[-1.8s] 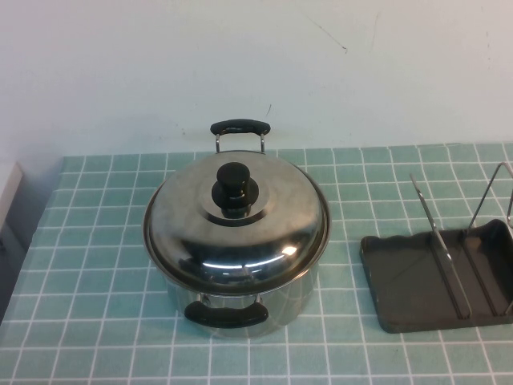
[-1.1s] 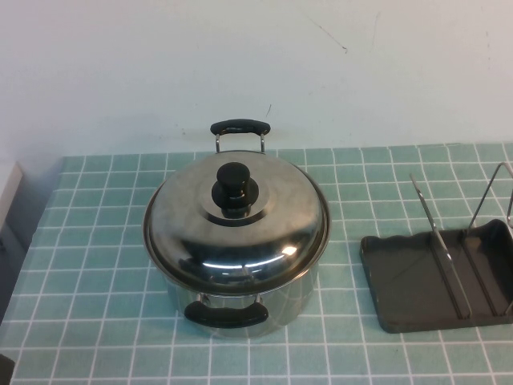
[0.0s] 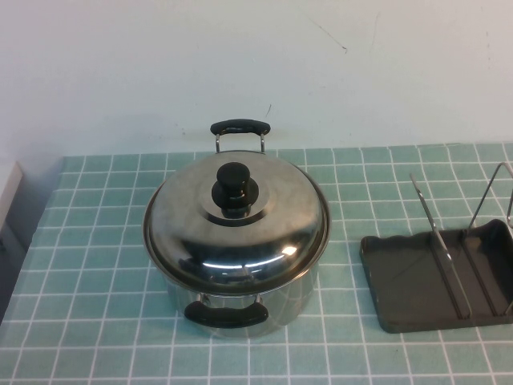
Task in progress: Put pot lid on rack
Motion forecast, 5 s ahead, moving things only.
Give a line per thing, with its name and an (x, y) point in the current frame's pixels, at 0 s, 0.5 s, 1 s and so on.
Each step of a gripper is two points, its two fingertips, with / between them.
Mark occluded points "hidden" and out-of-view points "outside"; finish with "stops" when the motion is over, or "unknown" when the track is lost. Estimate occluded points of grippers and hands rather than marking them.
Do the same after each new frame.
steel pot lid with black knob: (236, 219) (236, 219) (236, 219) (236, 219) (236, 219) (249, 190) (263, 161) (305, 168) (309, 174) (310, 180) (320, 197)
left gripper: outside outside (149, 190)/(155, 201) (184, 187)/(232, 223) (215, 153)/(263, 184) (236, 124)/(271, 152) (257, 96)/(280, 121) (292, 90)/(312, 115) (293, 93)/(310, 116) (294, 100)/(310, 123) (301, 122)/(316, 140)

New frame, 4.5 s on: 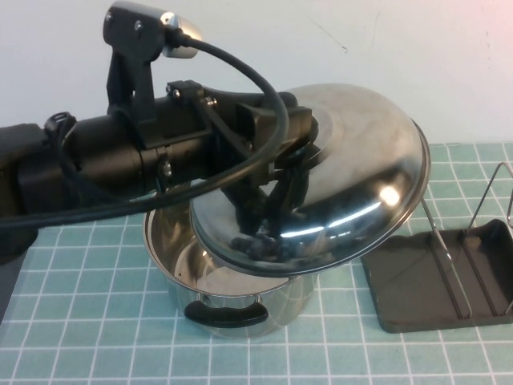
steel pot lid with black knob: (310, 180) (320, 197) (331, 158) (357, 144) (392, 148) (428, 152) (455, 138) (483, 113) (501, 135) (482, 169) (471, 188)
left gripper: (294, 100)/(310, 123) (301, 122)/(316, 140) (305, 77)/(320, 94) (322, 72)/(339, 90) (347, 94)/(366, 114) (373, 116)/(393, 138) (350, 118)/(390, 143) (273, 85)/(293, 99) (234, 91)/(240, 99) (239, 115)/(245, 123) (240, 121)/(246, 130)
right gripper: outside (452, 160)/(449, 181) (452, 133)/(448, 155) (452, 123)/(452, 142) (452, 123)/(461, 138) (453, 123)/(470, 134) (453, 121)/(471, 128) (463, 120)/(481, 124) (478, 148)/(494, 148) (454, 172)/(473, 171) (442, 188)/(462, 186)

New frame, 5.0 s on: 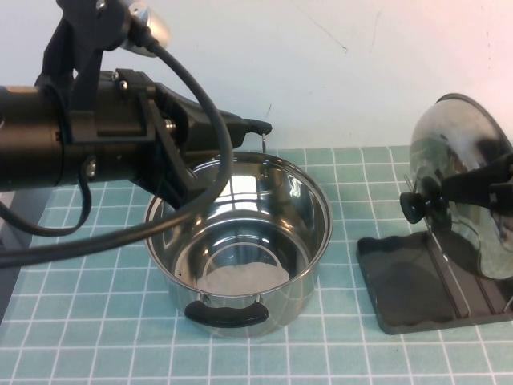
steel pot lid with black knob: (471, 188) (473, 217) stops
left gripper: (240, 121)/(246, 130) (238, 127)/(244, 135) (212, 132)/(218, 140) outside outside outside outside outside outside outside outside

